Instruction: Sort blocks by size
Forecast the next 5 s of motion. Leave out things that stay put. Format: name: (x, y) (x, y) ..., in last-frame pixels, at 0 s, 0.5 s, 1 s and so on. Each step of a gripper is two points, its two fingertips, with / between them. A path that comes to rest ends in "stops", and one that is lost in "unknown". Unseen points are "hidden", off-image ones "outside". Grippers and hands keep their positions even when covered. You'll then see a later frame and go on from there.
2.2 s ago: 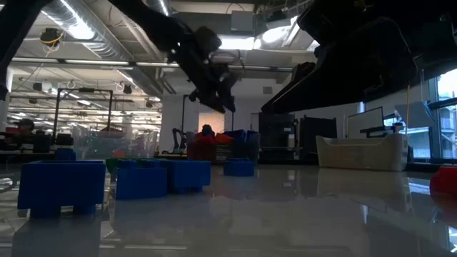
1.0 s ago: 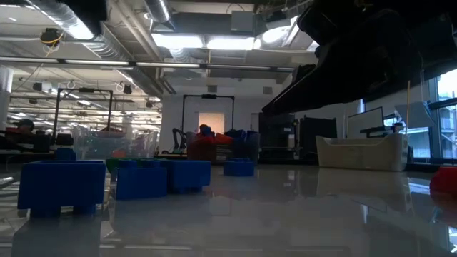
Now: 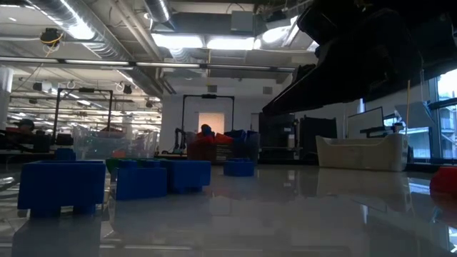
blue rectangular block: hidden hidden hidden hidden hidden hidden (132, 81) (196, 91) (210, 103) (217, 124) (221, 128)
robot's left gripper: outside outside outside outside outside outside (145, 87)/(145, 86) (193, 95)/(195, 95) (209, 108)/(212, 107) (215, 125)/(218, 125) (211, 129)/(218, 129)
robot's right gripper: (273, 109)/(263, 113) (272, 107)/(263, 112) (272, 107)/(263, 112) (272, 107)/(263, 112) (272, 107)/(263, 112) (272, 107)/(263, 112) (286, 52)/(276, 63) (277, 30)/(274, 39) (272, 38)/(270, 48) stops

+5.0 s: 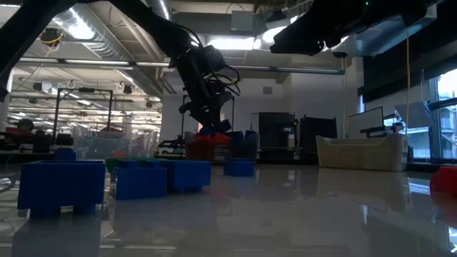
blue rectangular block: (221, 128) (221, 128) (223, 130) (233, 136) stops
robot's left gripper: (211, 129)/(218, 129) (211, 114)/(219, 113) (223, 120)/(229, 118) (216, 125)/(223, 124) (225, 96)/(230, 93) (186, 56)/(187, 49) (87, 21)/(82, 6) outside outside outside outside
robot's right gripper: (274, 40)/(271, 50) (274, 41)/(271, 51) (274, 40)/(271, 50) (274, 41)/(271, 51) (275, 41)/(271, 51) (275, 40)/(271, 51) (273, 37)/(270, 48) (269, 24)/(267, 37) stops

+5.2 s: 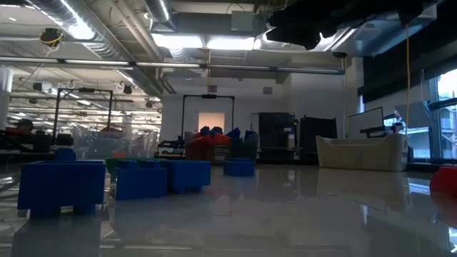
red-orange block: hidden hidden hidden hidden hidden hidden hidden (16, 61) (120, 57) (194, 69) (220, 100)
robot's left gripper: outside outside outside outside outside outside outside outside (132, 65)/(137, 57) (203, 69)/(208, 65) (221, 101)/(226, 100)
robot's right gripper: (269, 23)/(266, 37) (269, 23)/(266, 37) (269, 23)/(266, 37) (270, 26)/(267, 39) (270, 26)/(267, 39) (269, 26)/(267, 39) (269, 27)/(267, 40) (269, 27)/(267, 40) (269, 26)/(267, 40) (278, 18)/(277, 33) (294, 7)/(293, 22)

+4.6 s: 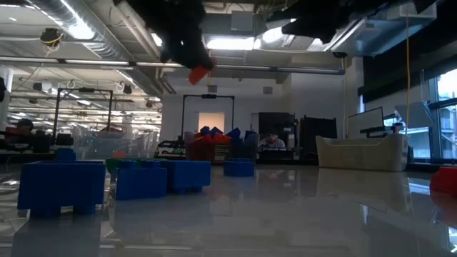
red-orange block: (202, 71) (223, 105) (229, 114) (235, 124) (239, 129) stops
robot's left gripper: (205, 73)/(210, 69) (224, 105)/(229, 104) (233, 119)/(238, 120) (235, 126)/(239, 126) (234, 117)/(240, 117) (224, 82)/(228, 78) (213, 54)/(212, 42) (210, 47)/(206, 33) stops
robot's right gripper: (282, 16)/(281, 31) (294, 8)/(293, 23) (296, 20)/(295, 32) (297, 22)/(295, 33) (298, 25)/(296, 35) (325, 15)/(322, 28) (436, 44)/(434, 66) outside outside outside outside

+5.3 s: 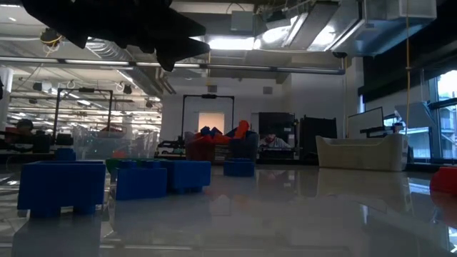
blue studded block: hidden hidden hidden hidden (382, 44) (287, 65) (244, 88) (230, 110) (226, 118) (228, 124) (230, 119)
robot's right gripper: outside outside outside outside (396, 41)/(396, 41) (282, 69)/(282, 69) (240, 91)/(240, 91) (227, 114)/(228, 114) (224, 119)/(224, 119) (224, 123)/(228, 124) (223, 113)/(228, 115)

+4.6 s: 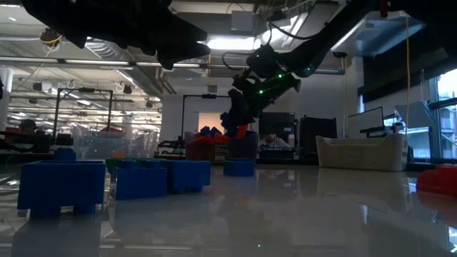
blue studded block: (228, 124) (230, 118) (228, 116) (226, 114) (226, 118) (230, 128) (232, 133) stops
robot's left gripper: (210, 51)/(206, 39) (210, 52)/(207, 40) (205, 80)/(212, 76) (226, 96)/(228, 96) (223, 108)/(223, 108) (217, 118)/(217, 118) (215, 85)/(216, 85) (182, 74)/(182, 73) (140, 46)/(139, 45) (156, 36)/(147, 21) (42, 60)/outside
robot's right gripper: (223, 123)/(228, 125) (225, 115)/(230, 118) (223, 115)/(227, 117) (222, 113)/(226, 115) (224, 116)/(228, 117) (224, 116)/(228, 117) (231, 94)/(234, 96) (266, 85)/(262, 89) (275, 106)/(267, 111) (261, 59)/(252, 71) (260, 62)/(251, 73)

